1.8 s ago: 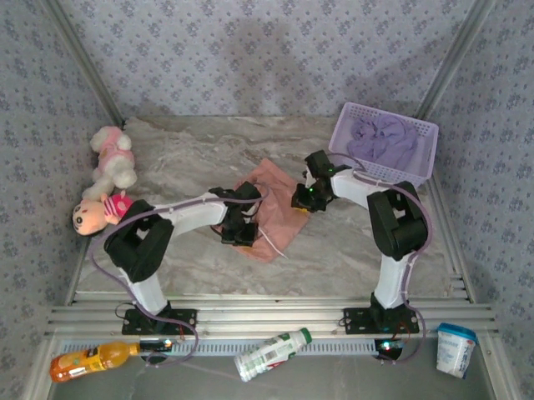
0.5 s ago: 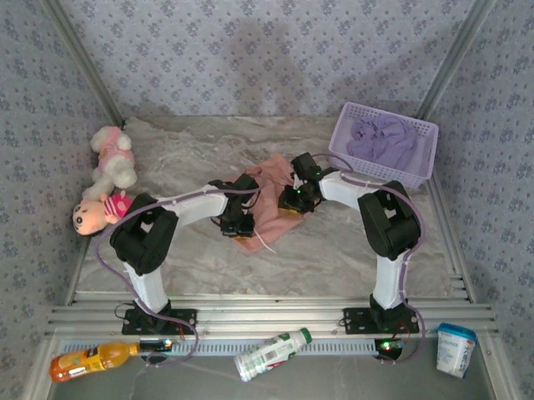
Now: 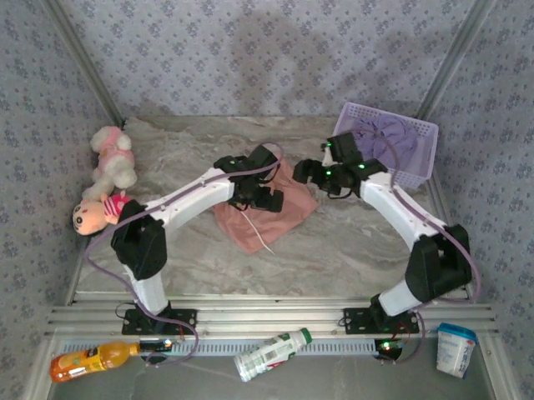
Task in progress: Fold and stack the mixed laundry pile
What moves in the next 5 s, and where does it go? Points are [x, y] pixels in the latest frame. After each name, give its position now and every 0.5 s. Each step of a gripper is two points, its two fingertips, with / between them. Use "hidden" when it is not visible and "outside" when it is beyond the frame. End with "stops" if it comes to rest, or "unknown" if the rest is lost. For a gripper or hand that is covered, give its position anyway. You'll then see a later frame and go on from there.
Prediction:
pink drawstring shorts: [264, 207] [235, 186] [205, 165] [186, 151] [180, 148] stops
purple printed T-shirt: [383, 143] [383, 143] [383, 143] [383, 143] [383, 143] [381, 143] [375, 130] [368, 117] [330, 149] [293, 191] [293, 205]
robot's left gripper: [244, 202]/[274, 206] [248, 207]/[270, 211] [193, 180]/[211, 169] [185, 154]/[203, 136] [229, 173]/[254, 163] [231, 189]/[256, 178] [228, 183]/[254, 172] [228, 182]/[254, 172] [204, 190]/[230, 179] [190, 202]/[215, 188] [218, 217]/[243, 208]
robot's right gripper: [296, 177]/[318, 185] [332, 187]/[357, 202] [336, 189]/[359, 206] [363, 165]/[383, 185] [391, 139]/[407, 157] [389, 140]/[399, 152] [396, 123]/[397, 124] [390, 91]/[390, 92] [347, 80]/[347, 81] [316, 174]/[329, 188] [288, 221]/[308, 225]

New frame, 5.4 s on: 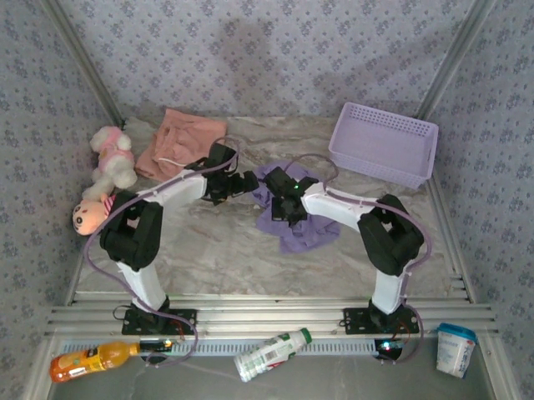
purple printed T-shirt: [294, 206] [305, 209] [317, 213] [300, 184] [276, 147] [270, 152] [286, 146] [260, 183] [247, 198] stops
robot's left gripper: [229, 197]/[253, 187] [242, 193]/[264, 184] [275, 197]/[285, 193] [254, 163]/[254, 163] [202, 103]/[203, 102] [251, 115]/[251, 115] [270, 84]/[271, 83] [179, 159]/[202, 142] [174, 196]/[201, 182] [175, 243]/[200, 232] [187, 246]/[191, 245]
robot's right gripper: [285, 215]/[286, 215] [357, 180]/[358, 181] [349, 187]/[349, 188] [370, 160]/[370, 161] [395, 108]/[396, 108] [382, 125]/[382, 126] [343, 122]/[344, 123] [213, 194]/[221, 195] [277, 174]/[291, 181] [317, 178]/[332, 186] [322, 183]/[323, 183]

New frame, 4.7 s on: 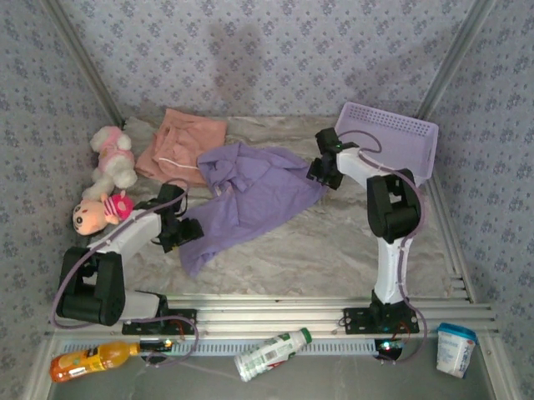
purple printed T-shirt: [247, 198] [249, 197] [264, 171] [272, 201] [271, 134] [275, 194] [276, 212] [275, 212] [281, 218] stops
robot's left gripper: [178, 245]/[197, 237] [189, 237]/[190, 236] [179, 164]/[179, 164] [190, 208]/[191, 208] [156, 76]/[156, 76] [180, 225]/[185, 221] [193, 193]/[208, 182] [226, 193]/[236, 190] [221, 223]/[233, 219] [231, 158]/[245, 153] [237, 171]/[245, 168]
robot's right gripper: [313, 178]/[327, 184] [327, 179]/[327, 179] [354, 164]/[355, 165] [348, 220]/[349, 220] [370, 96]/[371, 97] [355, 239]/[359, 244] [354, 217]/[360, 227] [341, 208]/[349, 216] [359, 204]/[366, 213] [335, 166]/[346, 171] [325, 180]/[332, 181]

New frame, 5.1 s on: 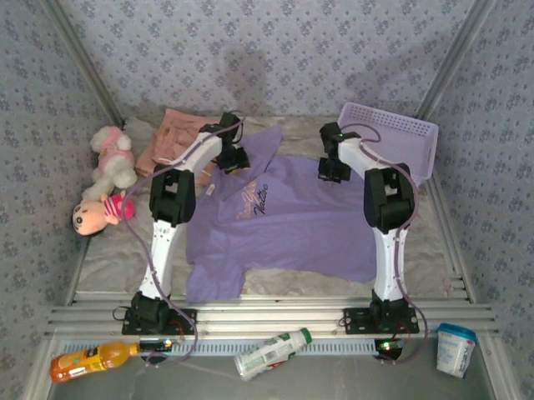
purple printed T-shirt: [283, 220] [282, 220] [281, 219] [281, 216] [282, 207] [282, 202] stops
robot's left gripper: [236, 172]/[244, 169] [217, 173]/[223, 171] [212, 170]/[231, 163] [221, 180]/[241, 172] [220, 193]/[239, 185] [221, 162]/[241, 153] [215, 174]/[239, 164] [210, 218]/[235, 207] [203, 214]/[227, 203] stops
robot's right gripper: [331, 180]/[333, 181] [354, 164]/[354, 164] [347, 158]/[359, 162] [329, 189]/[342, 192] [336, 192]/[347, 198] [339, 167]/[354, 178] [362, 216]/[379, 229] [370, 241]/[379, 251] [371, 261]/[381, 270] [365, 248]/[367, 250] [363, 214]/[375, 224]

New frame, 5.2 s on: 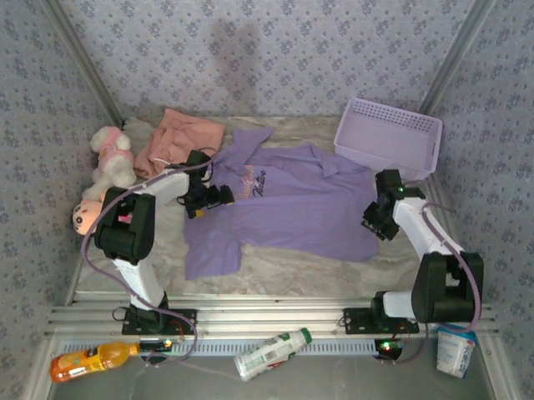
robot's right gripper: [368, 227]/[376, 233] [360, 249]/[367, 254] [368, 246]/[371, 248] [361, 249]/[364, 251] [364, 234]/[365, 235] [348, 189]/[352, 192] [354, 229]/[366, 244] [362, 221]/[366, 234] [365, 220]/[368, 235] [360, 225]/[361, 234] [364, 221]/[364, 222]

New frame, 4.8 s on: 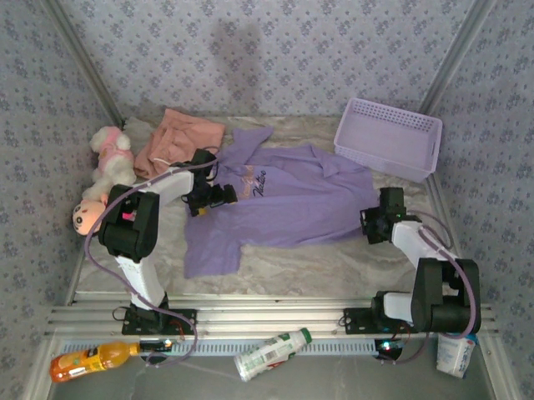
purple printed T-shirt: [276, 200] [278, 201] [277, 202] [277, 202] [279, 202] [282, 202] [282, 195] [283, 190] stops
robot's left gripper: [206, 212]/[231, 203] [203, 213]/[229, 204] [179, 257]/[203, 248] [180, 284]/[196, 277] [194, 266]/[195, 266] [190, 239]/[191, 239] [197, 183]/[198, 183] [188, 178]/[214, 167] [210, 204]/[216, 201] stops
robot's right gripper: [363, 224]/[363, 225] [364, 239]/[365, 240] [360, 250]/[361, 251] [357, 252]/[358, 253] [360, 261]/[361, 261] [362, 263]/[362, 264] [369, 228]/[369, 229] [367, 185]/[376, 194] [368, 226]/[375, 232] [371, 236]/[372, 236] [379, 244]/[381, 246]

